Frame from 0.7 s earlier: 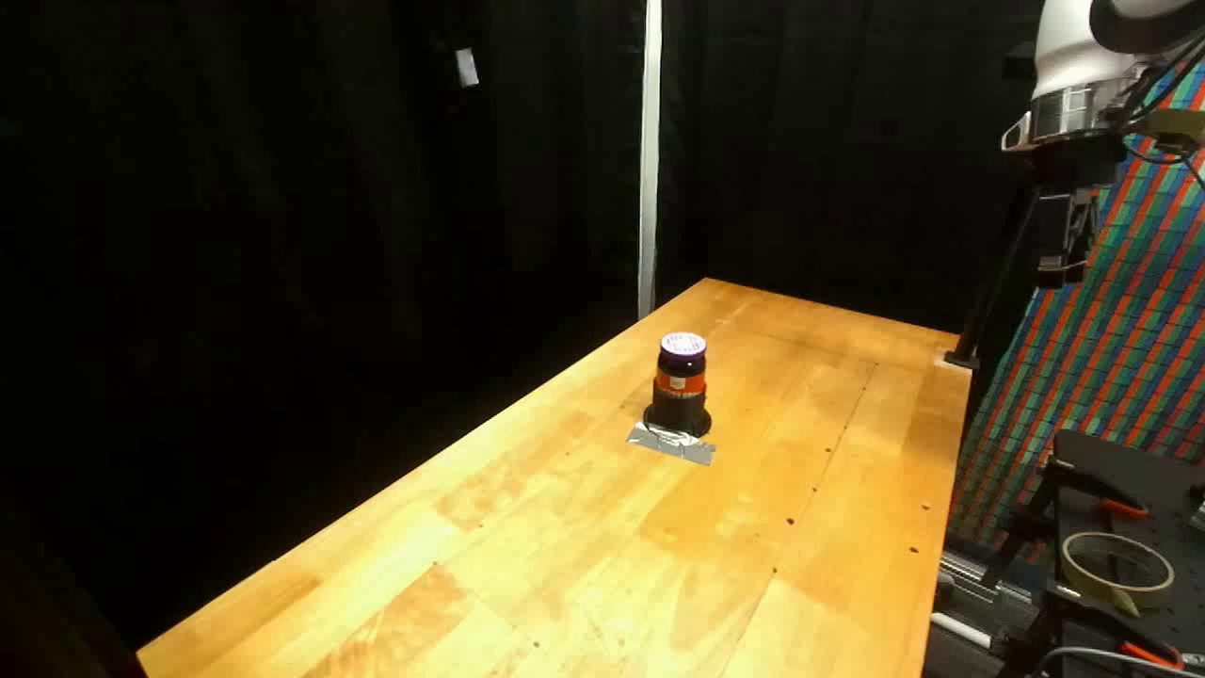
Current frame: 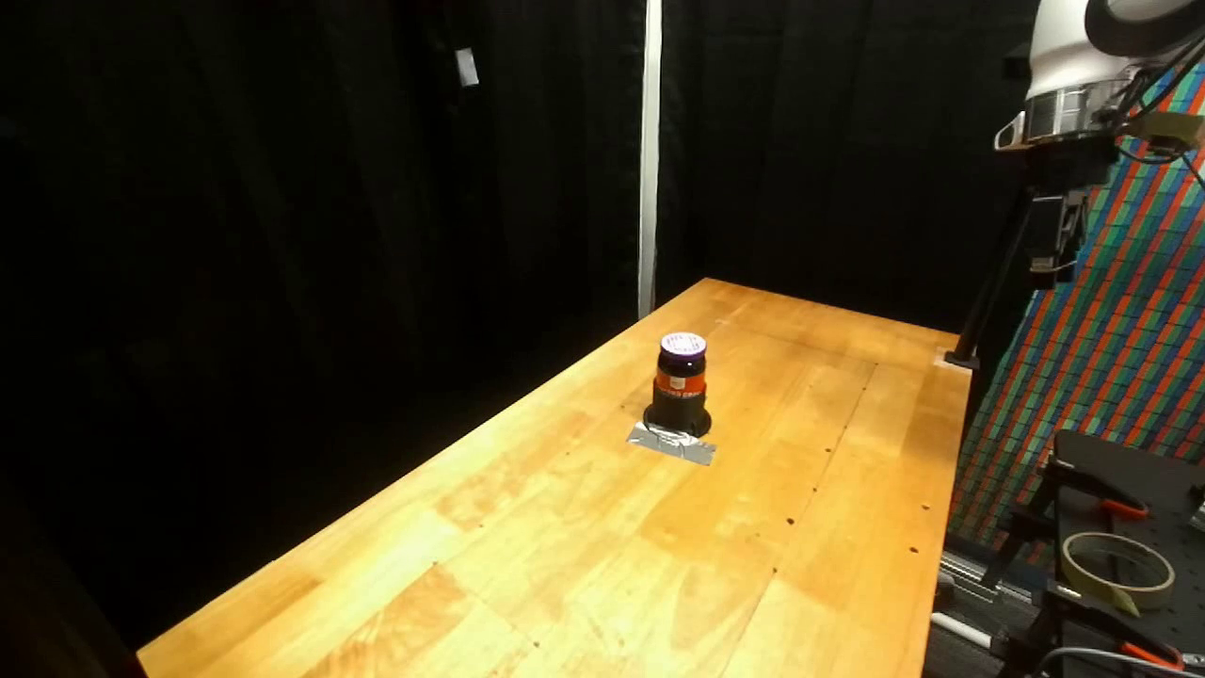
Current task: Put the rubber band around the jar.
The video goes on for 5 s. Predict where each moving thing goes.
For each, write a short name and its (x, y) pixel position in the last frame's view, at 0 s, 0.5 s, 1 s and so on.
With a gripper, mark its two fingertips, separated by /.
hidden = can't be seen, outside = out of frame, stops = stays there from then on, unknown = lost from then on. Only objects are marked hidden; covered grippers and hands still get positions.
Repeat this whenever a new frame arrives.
thin rubber band: (1052, 267) (918, 272) (806, 288) (708, 310) (679, 323) (668, 335) (666, 340) (671, 347) (678, 355) (684, 358) (695, 360)
gripper: (1060, 281)/(1042, 290) (923, 283)/(913, 299) (799, 299)/(789, 315) (717, 312)/(699, 331) (677, 325)/(656, 345) (681, 338)/(663, 363) (679, 343)/(662, 370) (687, 347)/(673, 376) (692, 353)/(679, 386) (697, 352)/(681, 386) (723, 352)/(713, 385)

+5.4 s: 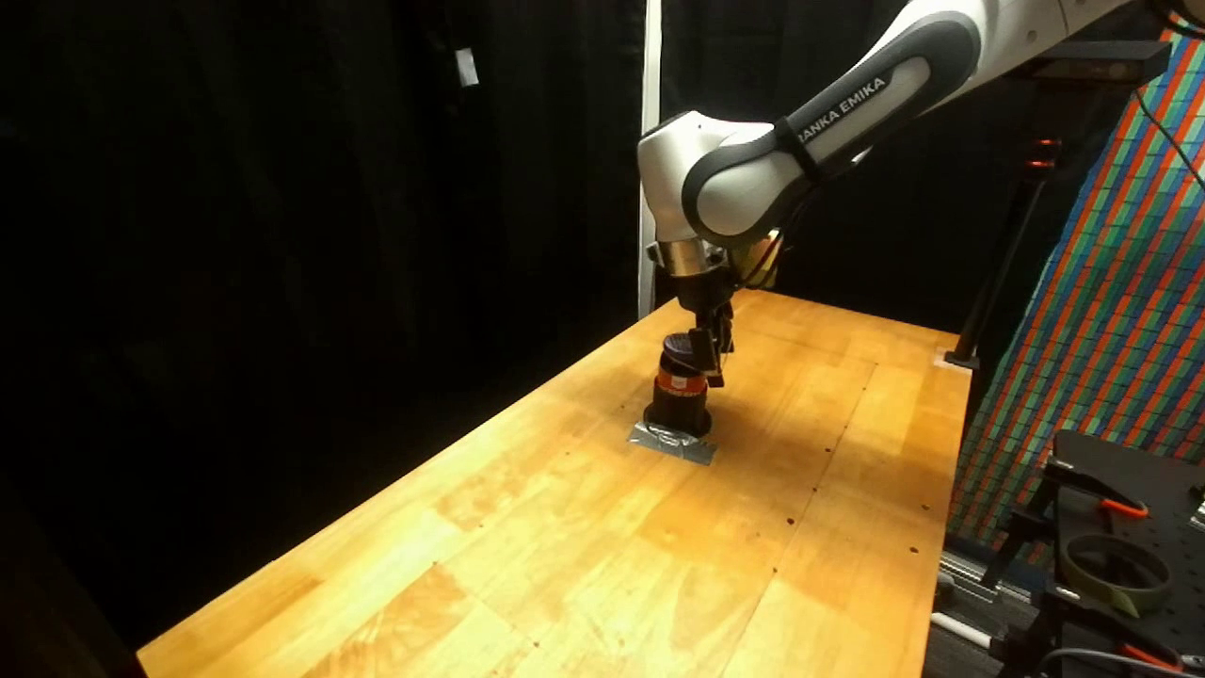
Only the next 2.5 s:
gripper: (728, 351)/(719, 383) (718, 354)/(707, 391) (734, 372)/(728, 392) (727, 334)/(723, 340) (749, 386)/(745, 393) (751, 407)/(747, 414)

